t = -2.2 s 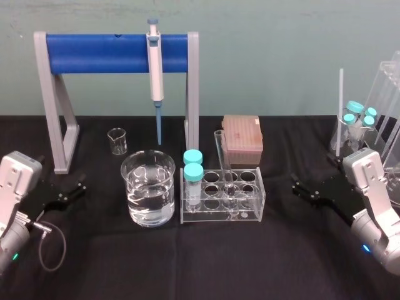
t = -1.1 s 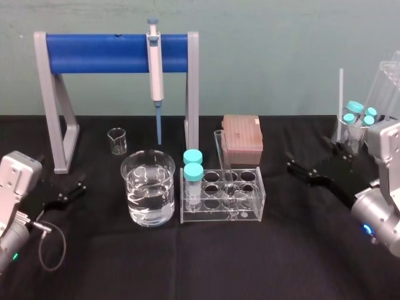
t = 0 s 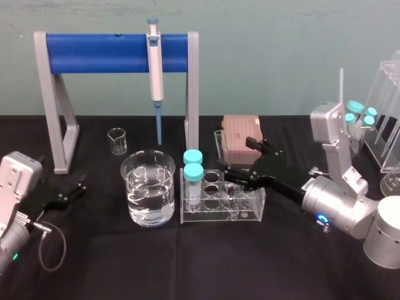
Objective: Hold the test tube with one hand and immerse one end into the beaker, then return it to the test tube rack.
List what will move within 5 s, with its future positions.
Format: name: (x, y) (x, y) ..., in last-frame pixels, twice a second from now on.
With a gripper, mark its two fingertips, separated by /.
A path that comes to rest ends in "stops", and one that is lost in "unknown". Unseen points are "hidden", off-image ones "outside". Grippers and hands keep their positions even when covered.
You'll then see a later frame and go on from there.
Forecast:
glass test tube: (226, 174) (226, 174) (226, 174) (226, 174) (226, 174) (226, 174) (227, 172) (231, 160) (239, 137) (248, 114) (253, 99)
robot's right gripper: (216, 160)/(243, 141) (206, 160)/(232, 140) (203, 161)/(229, 141) (203, 161)/(228, 141) (206, 157)/(225, 143) (214, 153)/(220, 148) (215, 151)/(221, 147) (218, 146)/(224, 141) (222, 131)/(228, 126) (237, 90)/(244, 86) (249, 72)/(256, 67)

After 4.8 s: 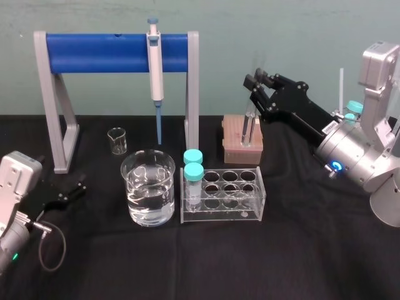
glass test tube: (252, 100) (254, 98) (255, 99) (254, 101) (253, 101) (252, 100) (211, 100) (167, 103) (148, 123) (143, 141) (143, 147)
robot's right gripper: (246, 76)/(253, 71) (248, 73)/(256, 69) (248, 76)/(256, 72) (248, 77)/(255, 73) (247, 78)/(254, 74) (245, 78)/(252, 74) (210, 69)/(217, 64) (153, 82)/(159, 76) (133, 104)/(139, 98) (130, 121)/(136, 115) (128, 127)/(134, 121)

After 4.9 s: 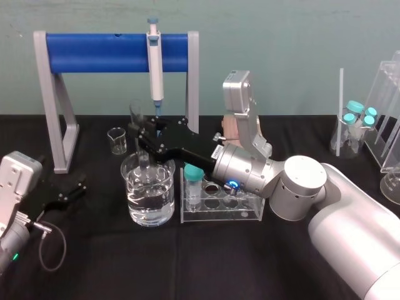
glass test tube: (142, 146) (145, 149) (148, 151) (148, 154) stops
robot's right gripper: (128, 126)/(133, 120) (132, 129)/(137, 123) (135, 131)/(140, 125) (135, 134)/(141, 128) stops

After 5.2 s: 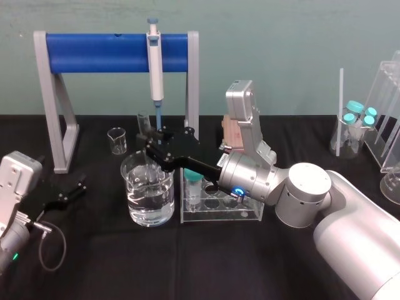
glass test tube: (149, 156) (149, 156) (150, 156) (150, 153) (155, 131) (173, 107) (204, 116) (235, 126) (235, 138) (235, 151) (235, 158)
robot's right gripper: (136, 136)/(142, 130) (136, 136)/(142, 131) (136, 136)/(142, 130) (137, 135)/(142, 129) (137, 115)/(142, 109) (172, 58)/(179, 52) (220, 68)/(227, 63) (228, 101)/(235, 97) (228, 121)/(234, 117) (227, 129)/(234, 125) (227, 136)/(234, 132)

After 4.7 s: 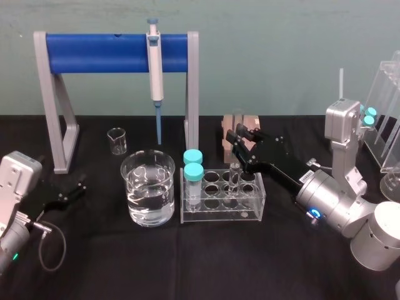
glass test tube: (236, 153) (235, 161) (234, 165) (233, 164) (233, 162) (233, 166) (232, 171) (232, 172) (229, 173) (226, 175) (226, 175)
robot's right gripper: (227, 131)/(234, 127) (227, 139)/(233, 135) (225, 143)/(231, 139) (224, 143)/(230, 139) (223, 140)/(230, 136) (223, 144)/(229, 140) (223, 150)/(229, 146) (222, 151)/(229, 147) (218, 152)/(231, 143) (212, 156)/(237, 140) (223, 132)/(251, 115)

